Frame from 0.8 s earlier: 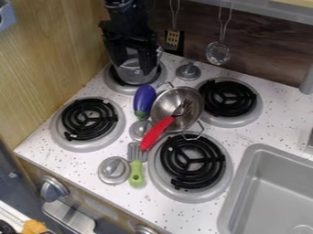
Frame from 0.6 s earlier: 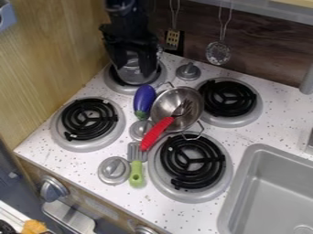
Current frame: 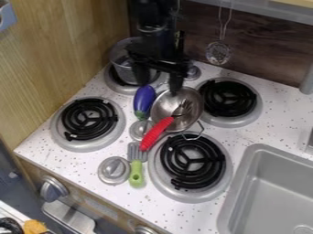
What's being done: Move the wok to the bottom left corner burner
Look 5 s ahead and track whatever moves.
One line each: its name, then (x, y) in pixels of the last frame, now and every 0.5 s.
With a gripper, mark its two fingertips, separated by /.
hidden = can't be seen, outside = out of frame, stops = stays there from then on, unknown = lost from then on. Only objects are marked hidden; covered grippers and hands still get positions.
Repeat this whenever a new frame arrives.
silver metal wok: (177, 109) (177, 109) (177, 109) (177, 109) (177, 109) (177, 109) (177, 109) (177, 108) (175, 104) (170, 97) (165, 89)
fork with red handle: (164, 126) (164, 126) (164, 126) (164, 126) (164, 126) (164, 126) (164, 126) (162, 120) (159, 114) (154, 107) (148, 100)
black robot gripper: (143, 86)/(174, 95) (175, 94)/(210, 105) (182, 100)/(216, 111) (185, 107)/(218, 117) (187, 112)/(218, 121) (187, 114)/(218, 123) (190, 116)/(213, 125) (195, 118)/(207, 124) (196, 115)/(201, 120) (190, 106)/(196, 111) (185, 97)/(190, 102)

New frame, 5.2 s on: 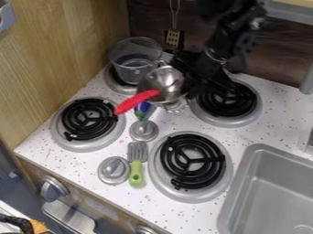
silver metal wok: (163, 86) (128, 88) (97, 93) (78, 100) (77, 105) (84, 107) (88, 105) (91, 103) stops
fork with red handle: (146, 97) (110, 98) (78, 104) (60, 110) (57, 114) (66, 116) (71, 117) (76, 117) stops
black robot gripper: (183, 94)/(188, 99) (147, 94)/(153, 100) (114, 98)/(120, 104) (96, 105)/(101, 112) (95, 111)/(100, 118) (102, 112)/(109, 119) (98, 108)/(114, 120) (94, 103)/(118, 121) (100, 94)/(127, 110) (110, 84)/(138, 96) (115, 77)/(144, 87)

